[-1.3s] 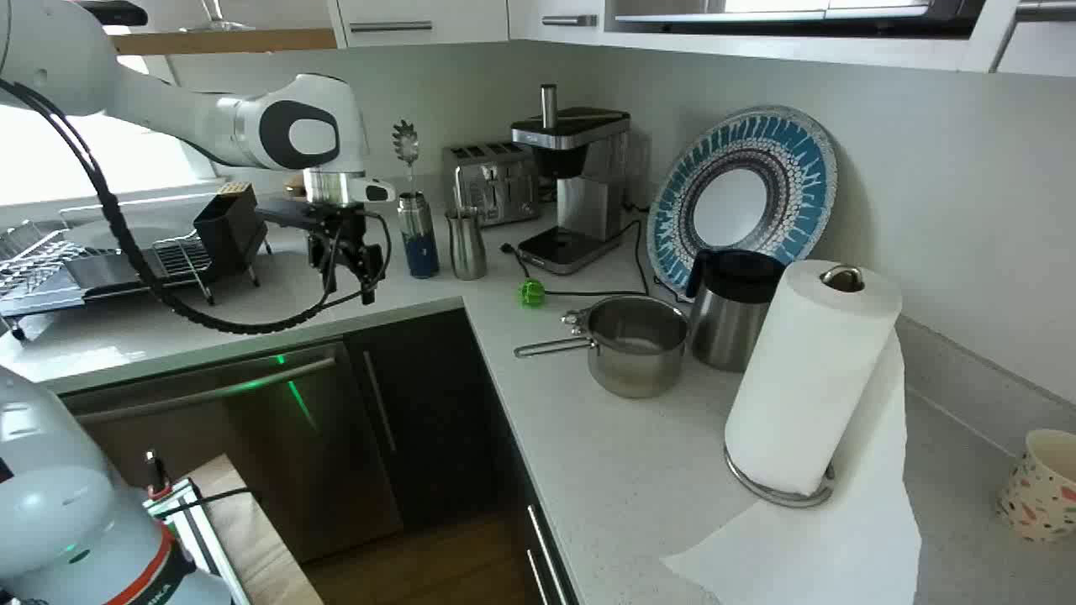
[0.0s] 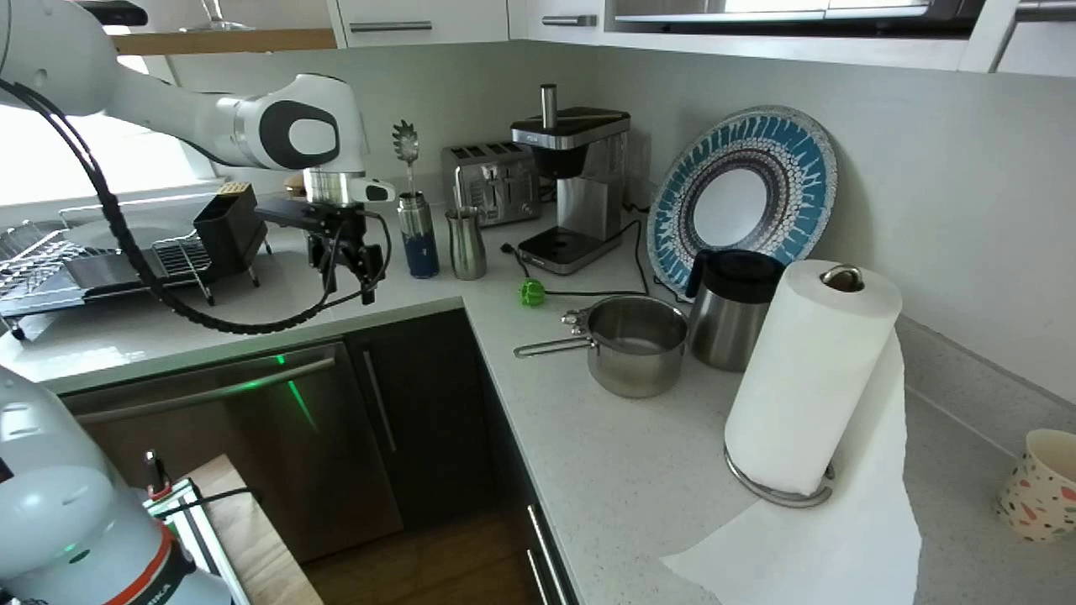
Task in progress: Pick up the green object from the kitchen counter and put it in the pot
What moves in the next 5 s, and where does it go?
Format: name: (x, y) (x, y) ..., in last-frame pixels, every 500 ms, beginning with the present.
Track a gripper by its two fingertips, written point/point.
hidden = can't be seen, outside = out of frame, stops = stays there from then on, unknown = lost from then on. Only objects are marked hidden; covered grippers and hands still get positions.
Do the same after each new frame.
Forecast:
gripper: (370, 303)/(334, 293) (370, 303)/(334, 293) (370, 303)/(334, 293) (393, 295)/(361, 289) (467, 270)/(432, 261) (473, 263)/(435, 250) (487, 278)/(442, 270) (518, 292)/(473, 289) (524, 291)/(478, 292) (550, 289)/(506, 296) (545, 284)/(506, 291)

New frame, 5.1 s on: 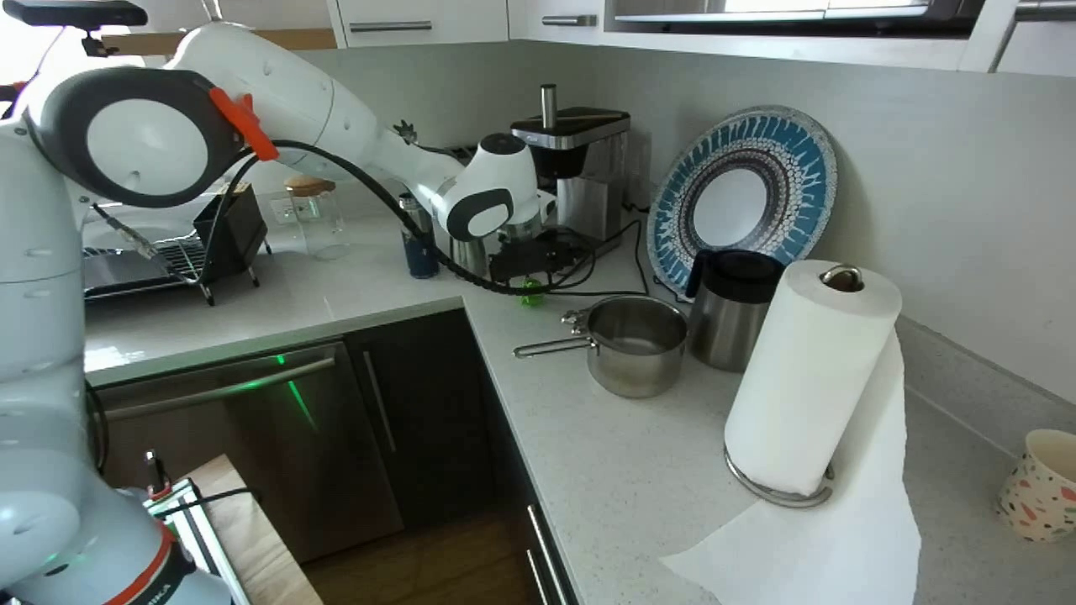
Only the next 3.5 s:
green toy: (531, 292) (534, 291) (536, 289) (560, 269) (583, 249) (599, 269) (615, 290) (630, 309)
gripper: (548, 284)/(511, 291) (548, 290)/(528, 294) (543, 287)/(534, 289) (551, 246)/(542, 249) (593, 244)/(582, 247) (613, 296)/(601, 297) (622, 318)/(611, 317) (643, 310)/(630, 308)

